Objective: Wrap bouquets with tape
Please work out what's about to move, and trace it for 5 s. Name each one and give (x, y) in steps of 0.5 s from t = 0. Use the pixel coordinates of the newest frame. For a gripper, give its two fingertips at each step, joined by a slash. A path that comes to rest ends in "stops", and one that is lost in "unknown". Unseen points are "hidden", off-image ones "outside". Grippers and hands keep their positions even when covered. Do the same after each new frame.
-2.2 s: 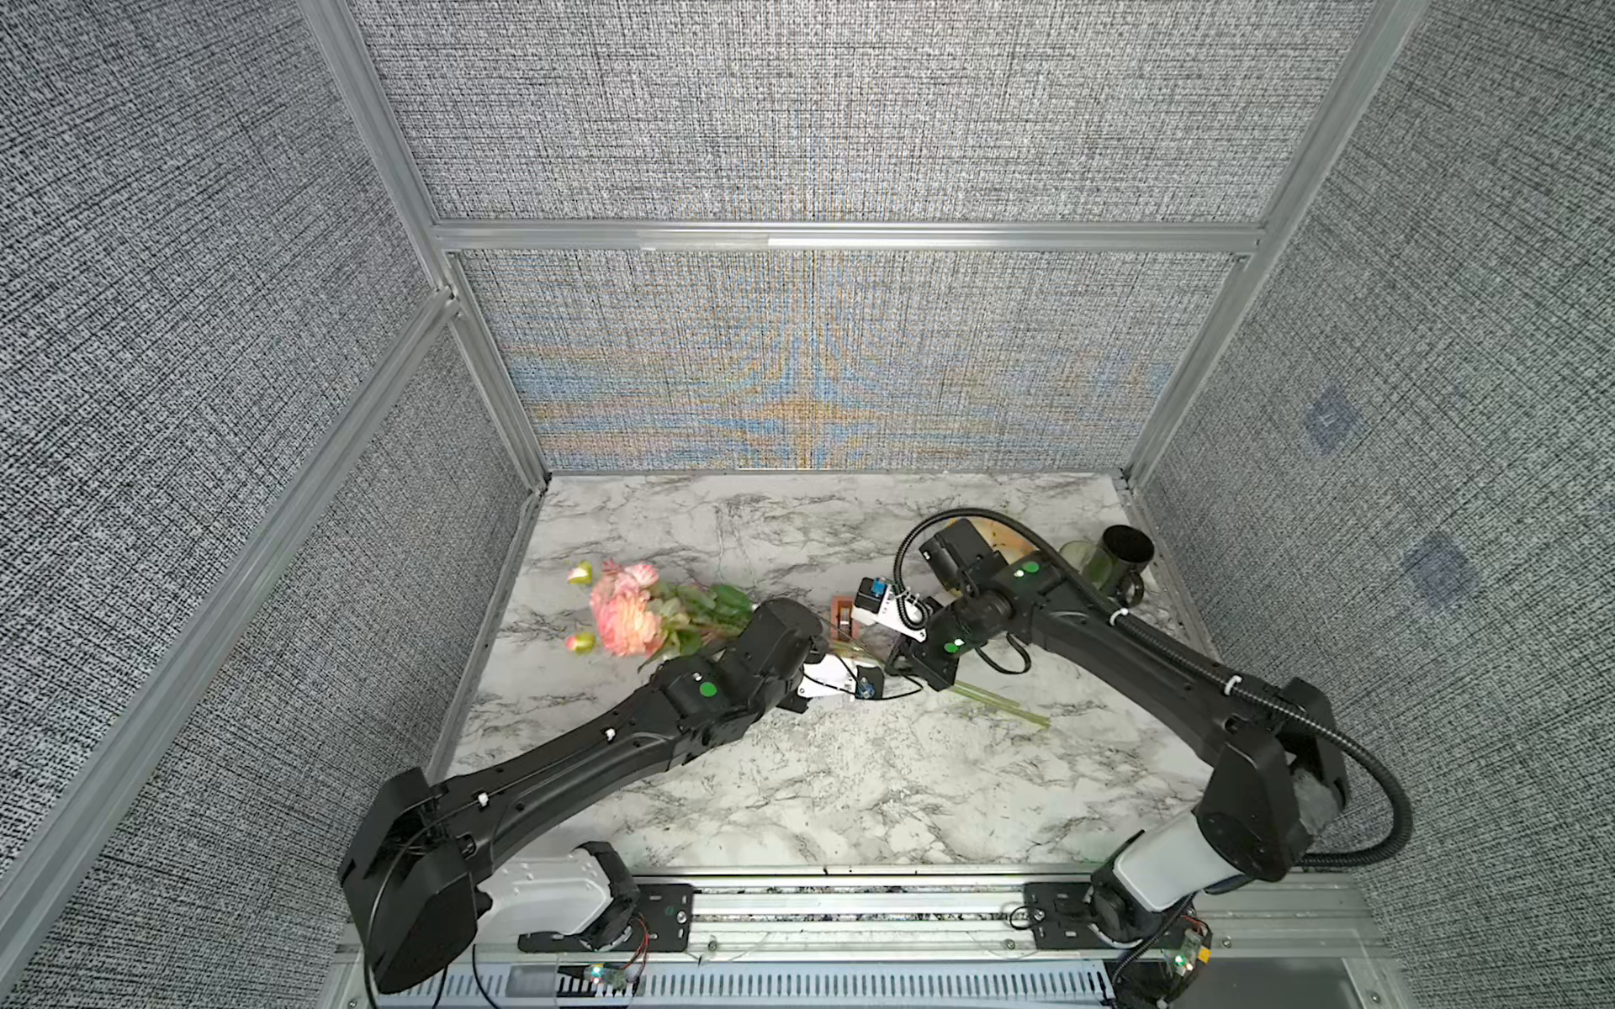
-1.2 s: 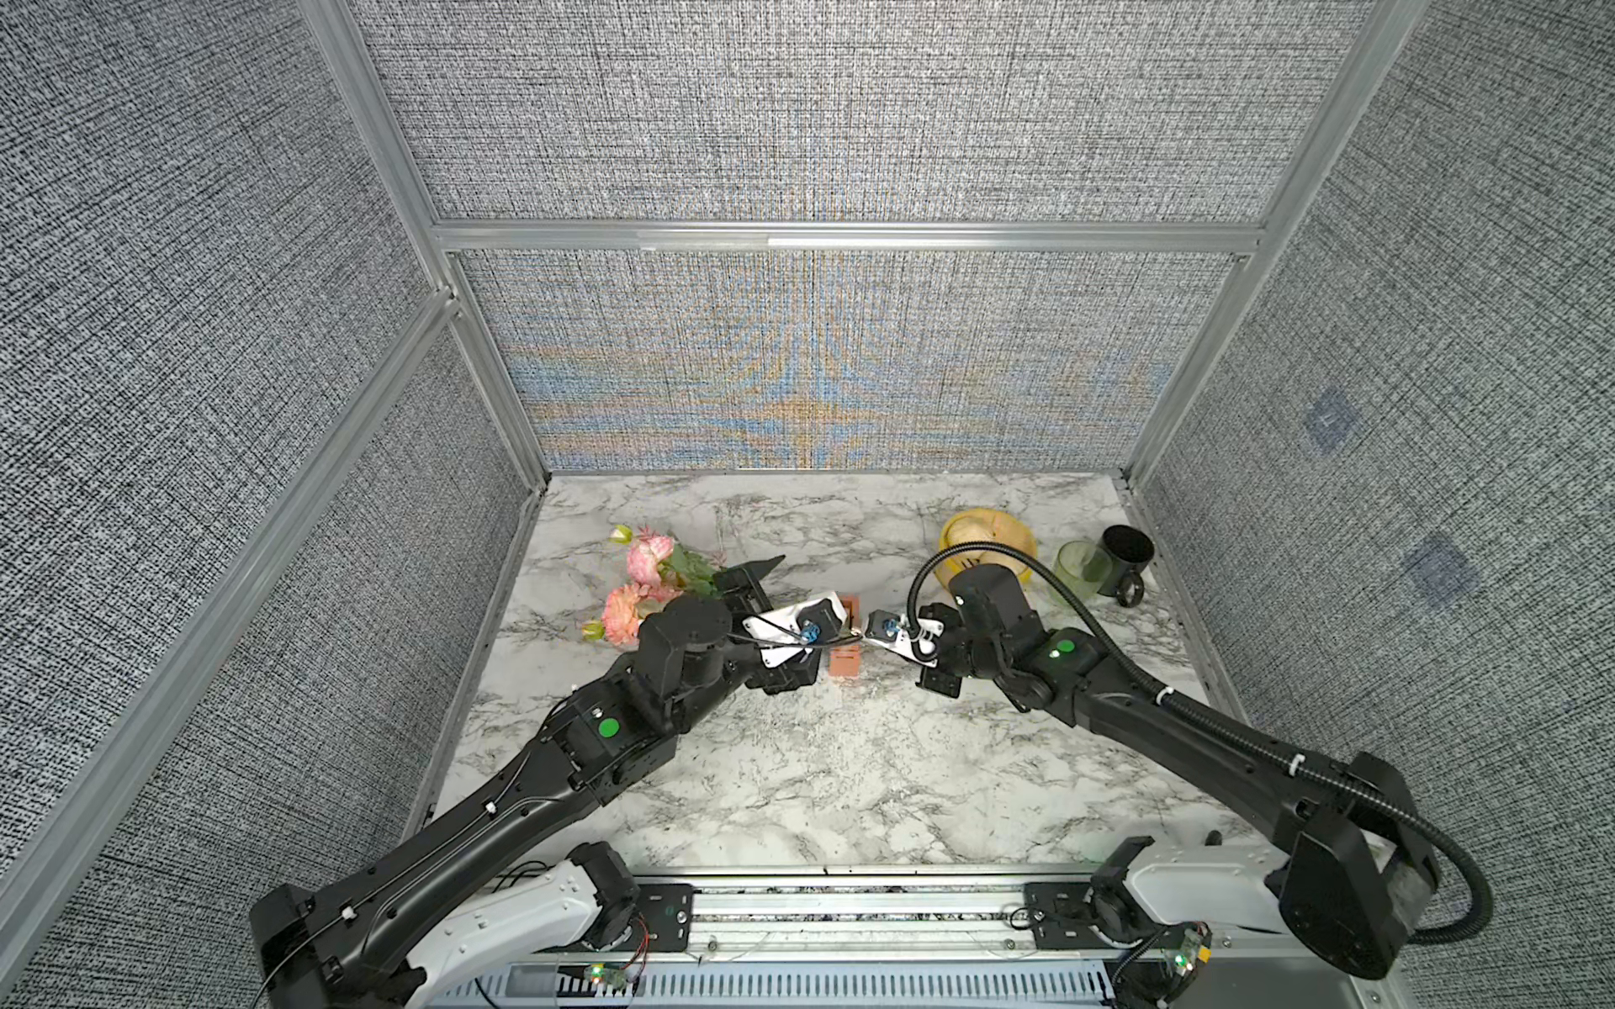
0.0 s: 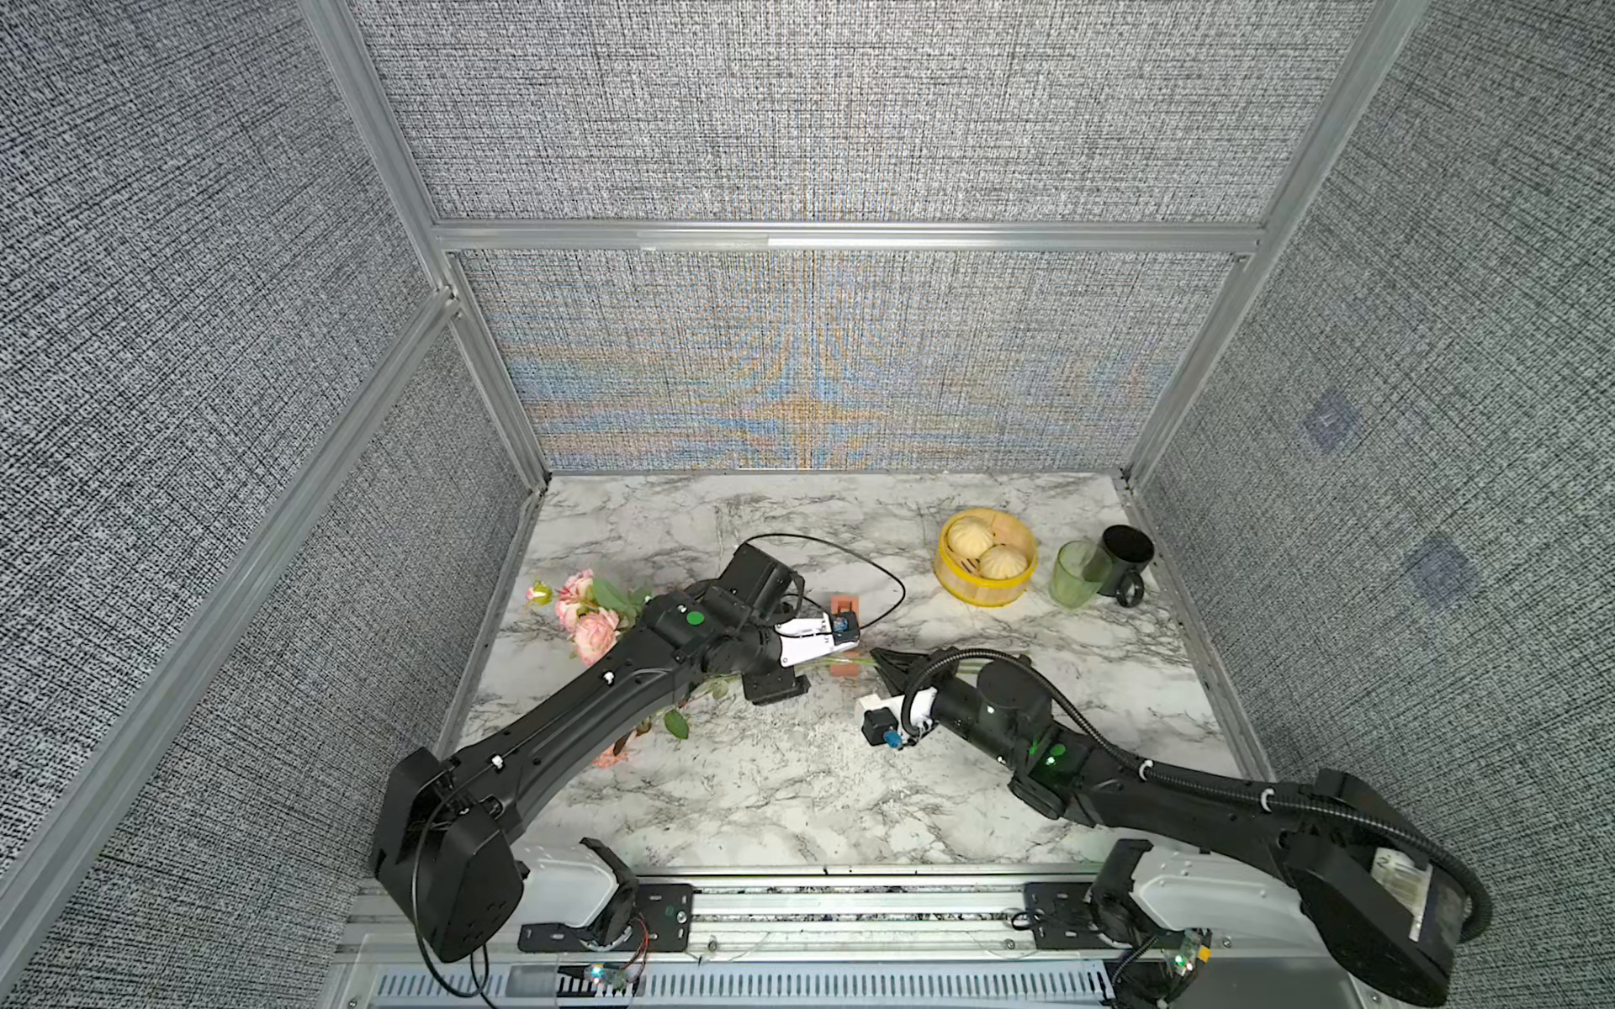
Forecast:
pink flower bouquet: (724, 658) (729, 714) (747, 737) (752, 742) (753, 743) (755, 747) (755, 747) (754, 745) (750, 736) (745, 721) (740, 714)
robot's left gripper: (796, 637)/(805, 683) (801, 694)/(801, 701) (802, 734)/(803, 741) (804, 753)/(804, 759) (808, 750)/(808, 757) (802, 758)/(803, 764) (804, 754)/(804, 760) (804, 754)/(804, 761) (804, 733)/(805, 740) (813, 696)/(814, 703) (800, 683)/(802, 690)
robot's right gripper: (872, 655)/(872, 652) (875, 690)/(876, 682) (871, 768)/(876, 726) (915, 669)/(938, 676) (871, 662)/(889, 678) (842, 669)/(851, 680) (841, 674)/(842, 674) (846, 691)/(846, 691) (857, 670)/(864, 678) (950, 643)/(977, 651) (1062, 590)/(1110, 581)

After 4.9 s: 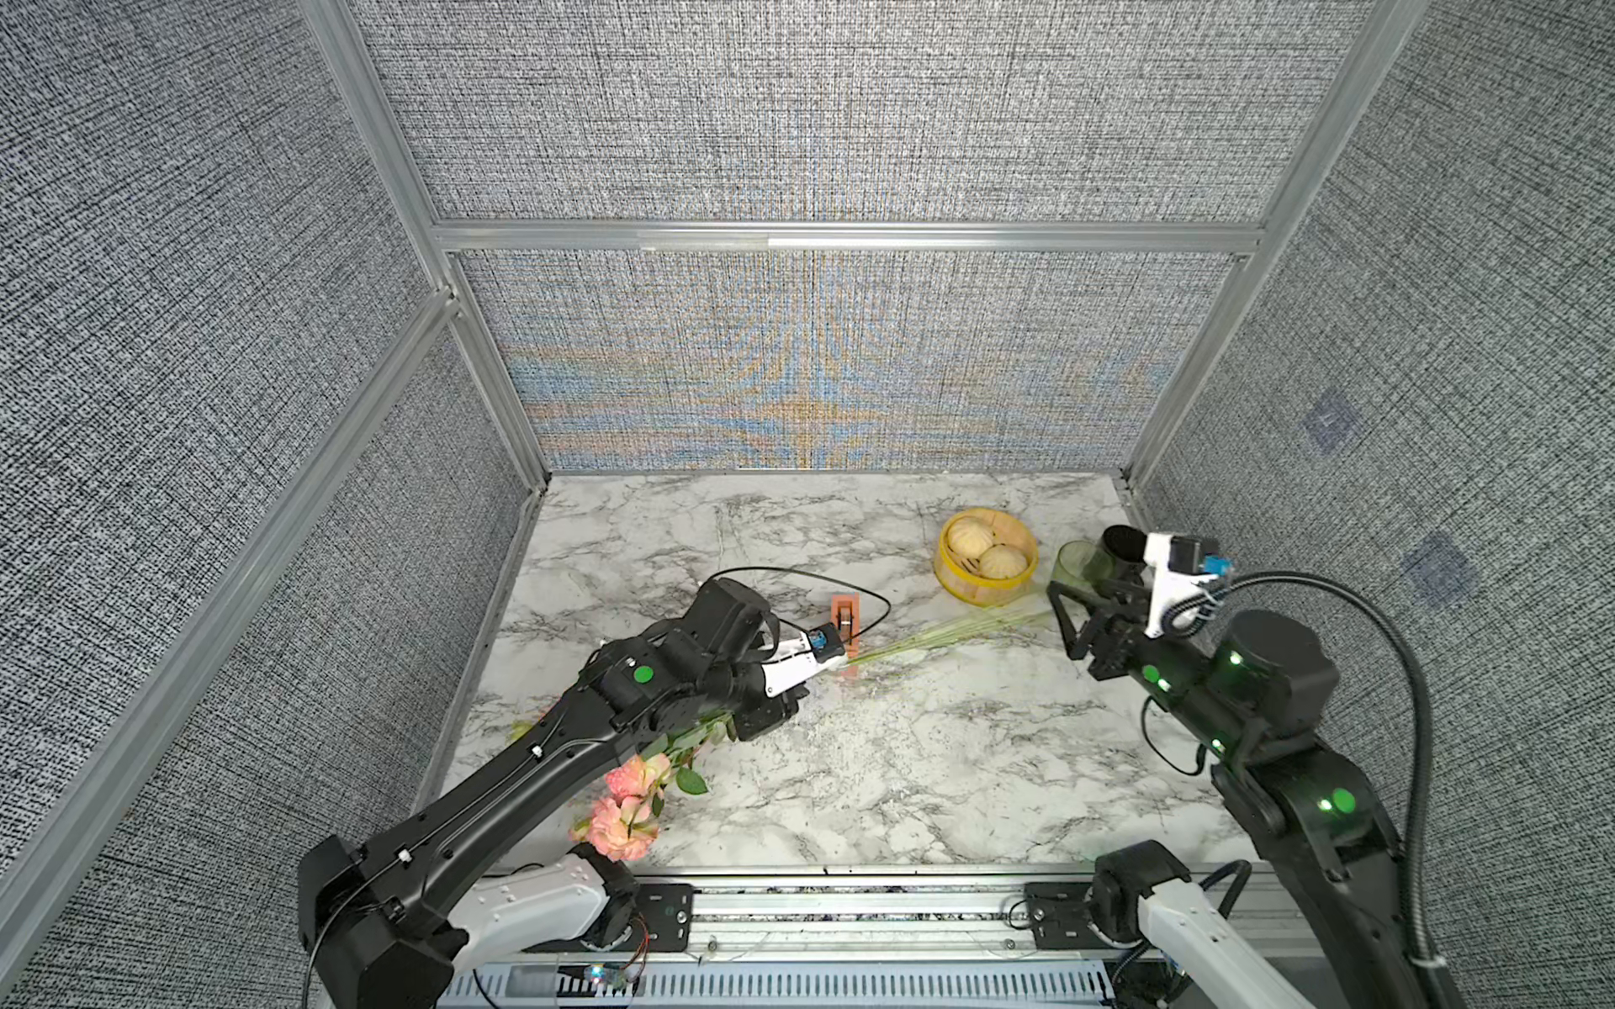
robot's left gripper: (803, 685)/(805, 692) (799, 661)/(802, 667) (816, 679)/(819, 686) (815, 677)/(818, 683) (813, 678)/(816, 684) (812, 692)/(815, 698) (821, 692)/(824, 698) (814, 696)/(817, 702) (816, 713)/(819, 719) (816, 720)/(818, 726) (815, 728)/(817, 734)
robot's right gripper: (1048, 584)/(1091, 580) (948, 693)/(966, 655) (841, 712)/(857, 664) (839, 720)/(845, 689) (877, 728)/(891, 688) (890, 704)/(908, 669) (837, 726)/(845, 691) (843, 716)/(851, 679) (862, 673)/(875, 640) (864, 638)/(880, 610) (912, 601)/(934, 579)

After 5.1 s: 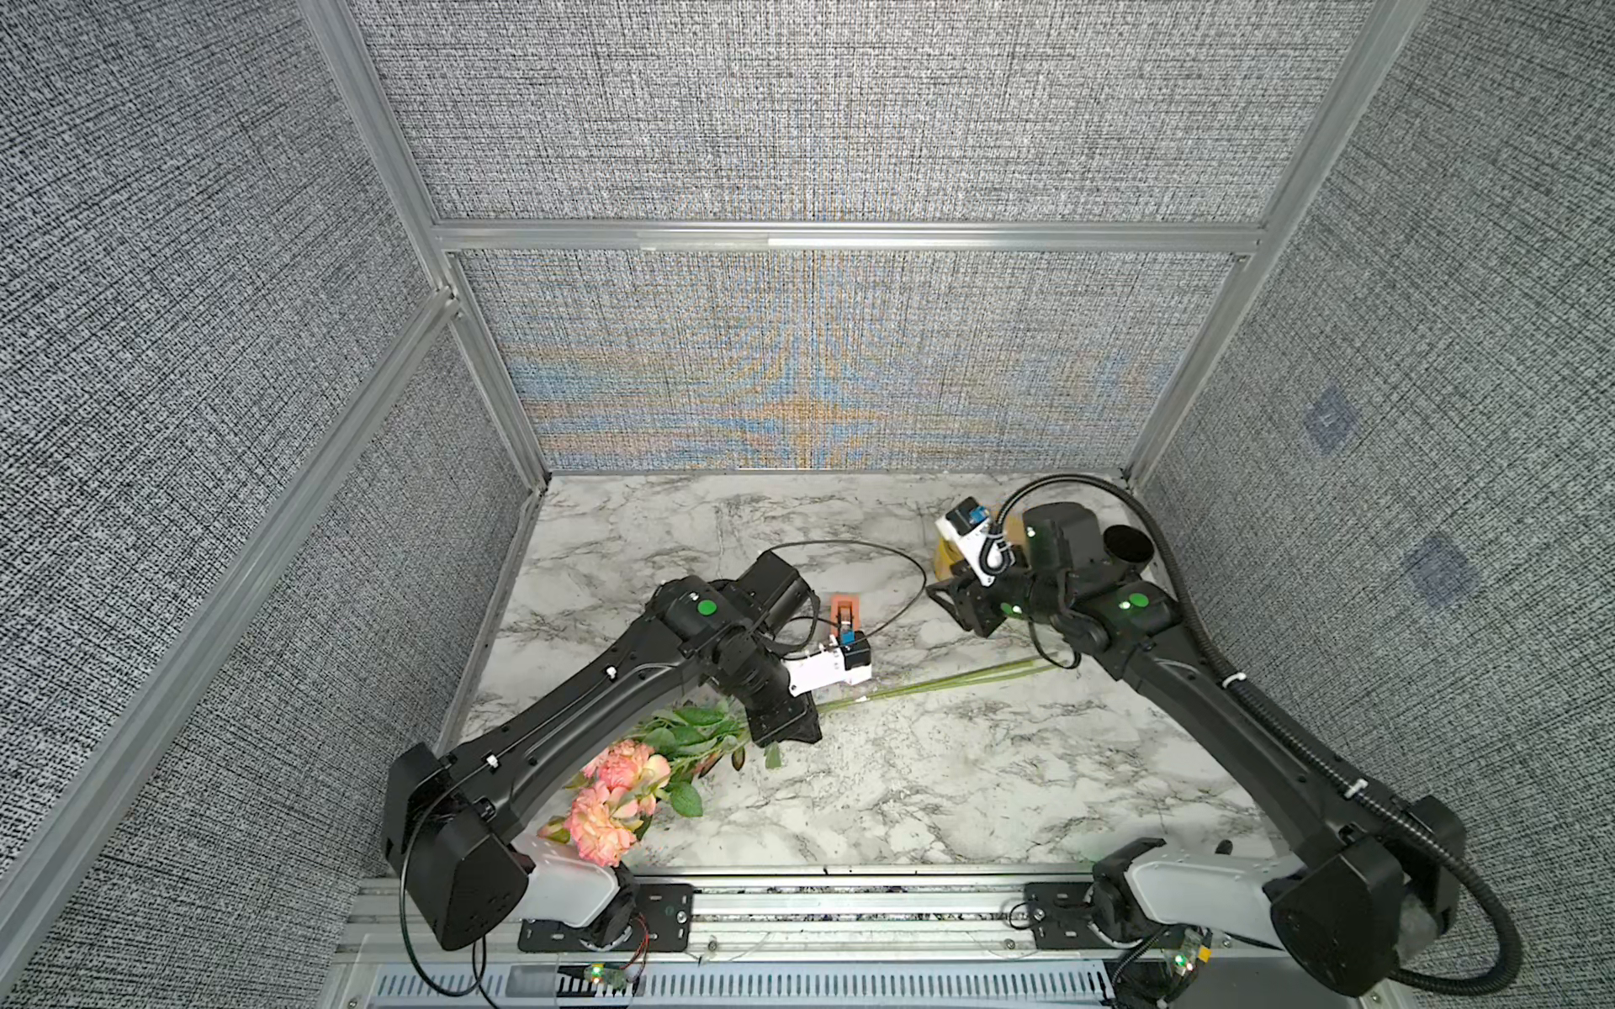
pink flower bouquet: (744, 724) (740, 713) (746, 686) (751, 682) (756, 677) (751, 683) stops
robot's left gripper: (814, 732)/(816, 738) (808, 712)/(810, 719) (806, 674)/(809, 680) (815, 678)/(818, 685) (813, 672)/(816, 678) (809, 682)/(812, 688) (819, 694)/(822, 700) stops
robot's right gripper: (928, 590)/(952, 570) (1000, 602)/(1033, 576) (881, 727)/(888, 684) (843, 693)/(851, 654) (844, 706)/(845, 680) (845, 680)/(849, 654) (861, 666)/(871, 639) (875, 641)/(888, 618) (905, 740)/(912, 697) (857, 751)/(864, 702) (844, 725)/(854, 678)

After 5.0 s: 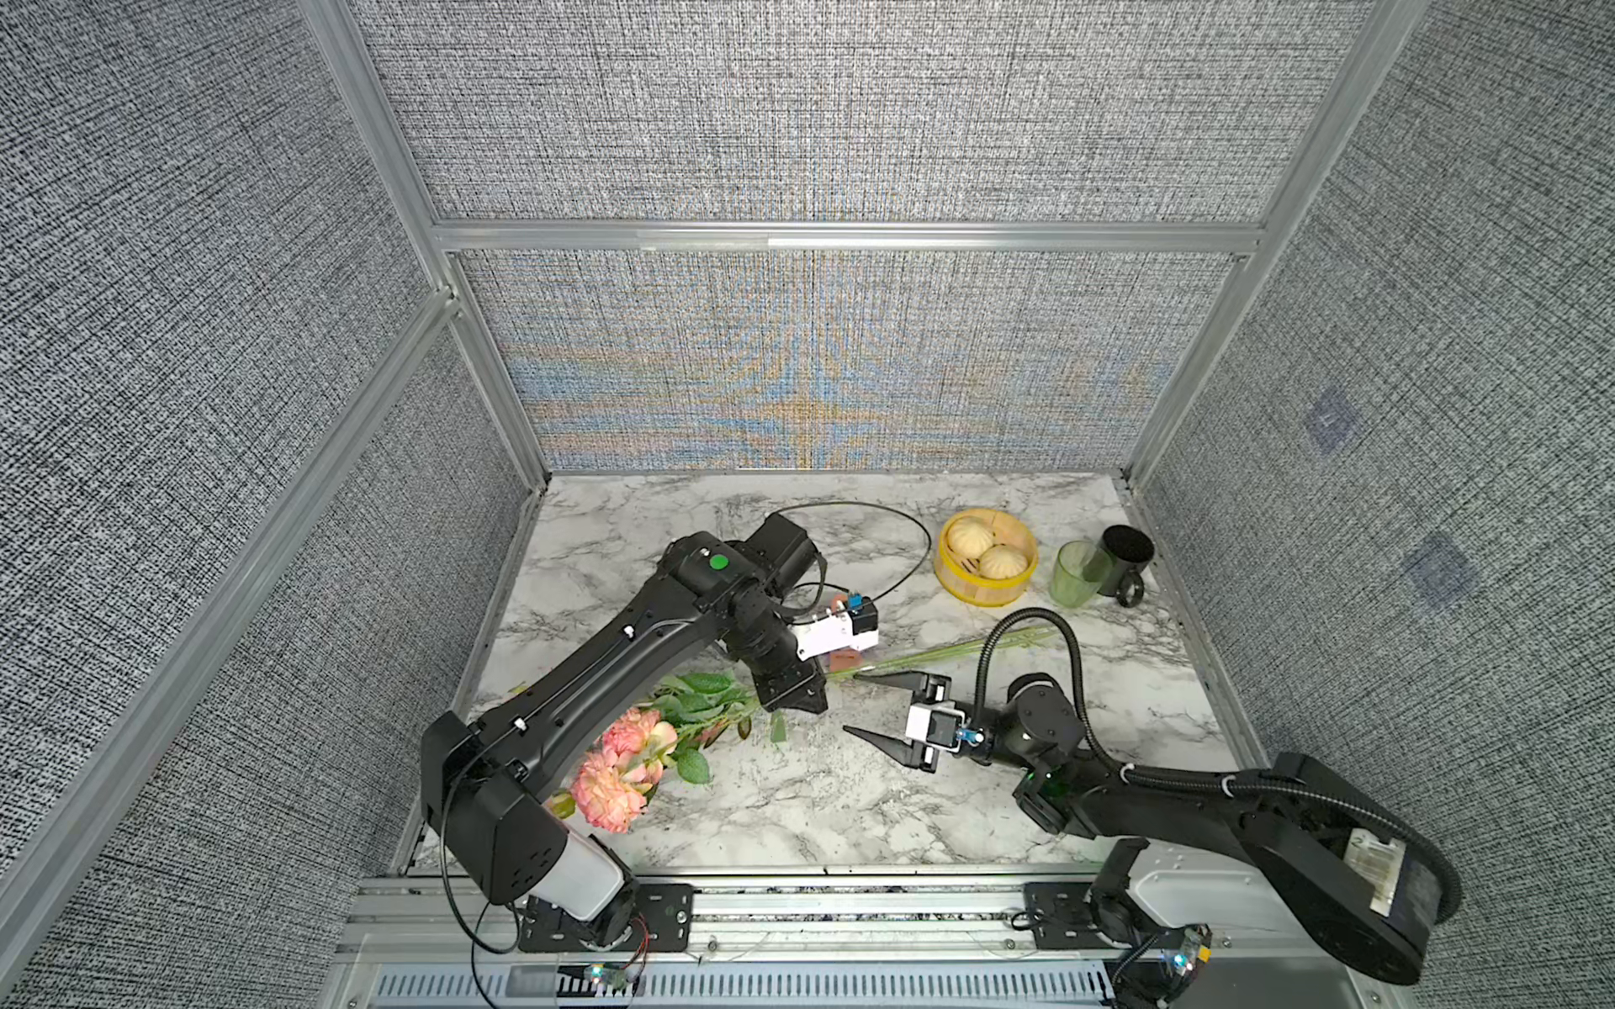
robot's right gripper: (844, 724)/(854, 677) (860, 714)/(873, 666) (886, 700)/(892, 671) (867, 686)/(868, 668) (875, 667)/(875, 665) (889, 681)/(891, 666) (852, 727)/(850, 694) (858, 698)/(858, 674) (860, 684)/(860, 675) (864, 684)/(864, 681) (887, 724)/(887, 684)

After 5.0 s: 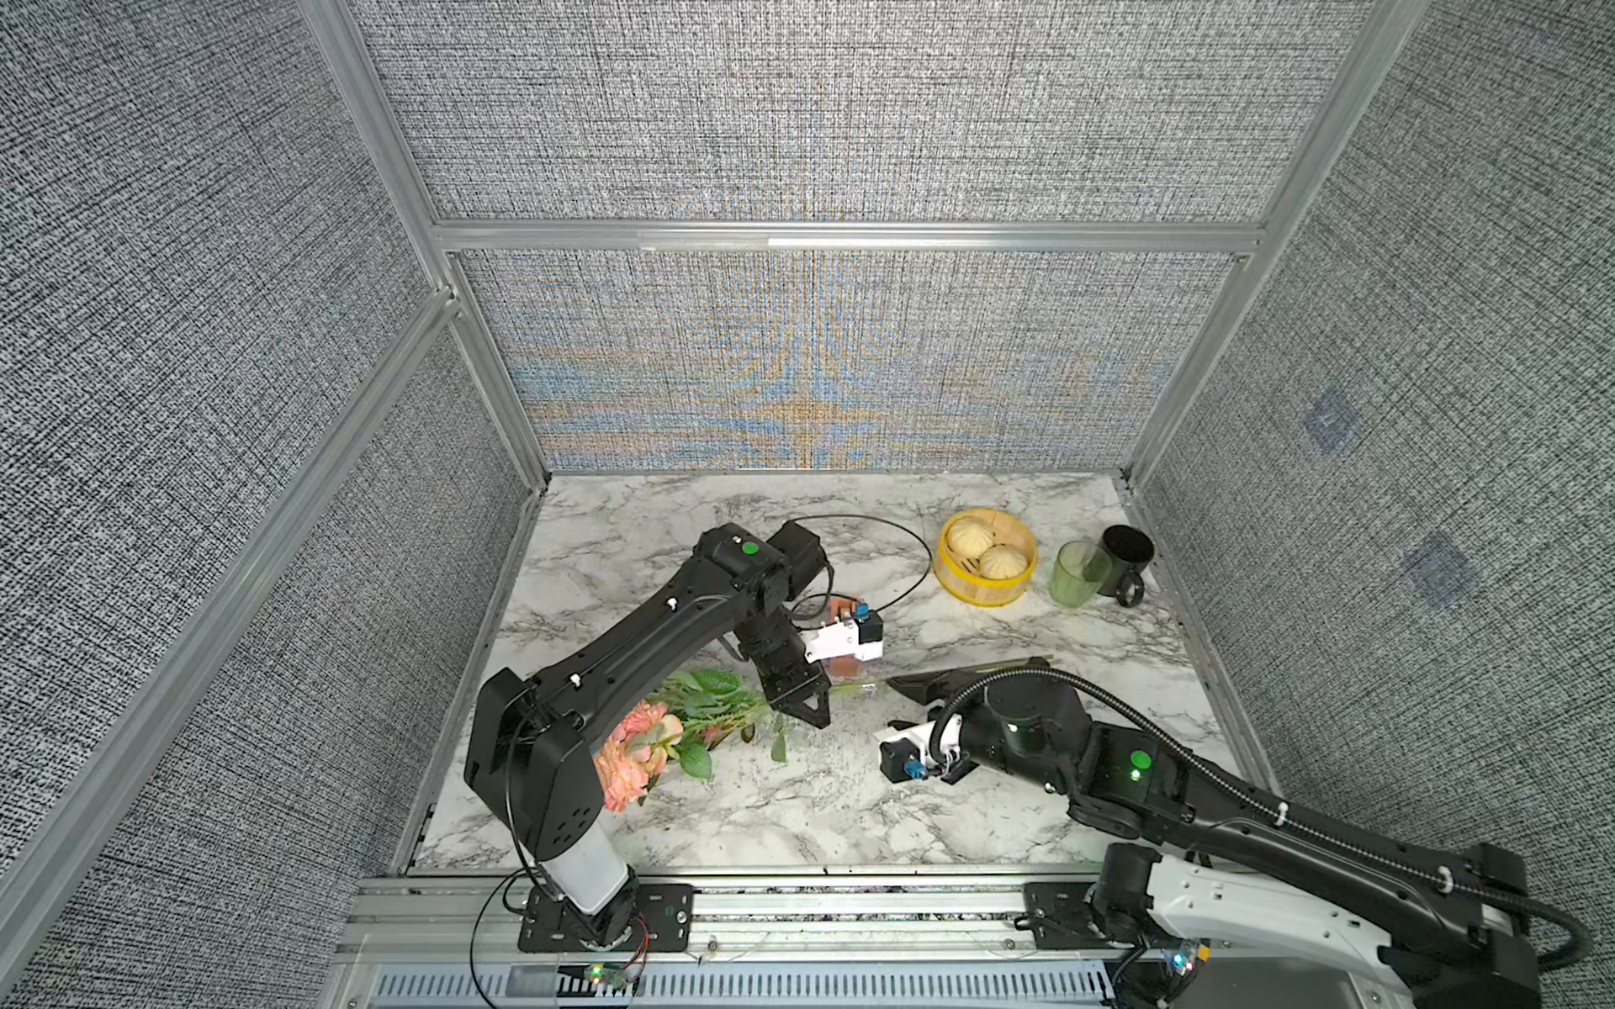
robot's left gripper: (822, 720)/(824, 725) (824, 718)/(826, 723) (825, 710)/(827, 715) (819, 652)/(838, 694) (711, 581)/(766, 626) (647, 570)/(721, 599) (618, 577)/(696, 595) (546, 611)/(624, 603) (514, 653)/(584, 632) (527, 634)/(590, 609) (575, 605)/(637, 601)
robot's right gripper: (889, 722)/(889, 682) (849, 703)/(848, 676) (853, 676)/(854, 673) (857, 686)/(857, 683) (832, 719)/(832, 717) (828, 728)/(826, 716) (829, 736)/(825, 687) (892, 673)/(926, 616) (1034, 641)/(1098, 643) (1041, 622)/(1104, 629) (1025, 618)/(1086, 622)

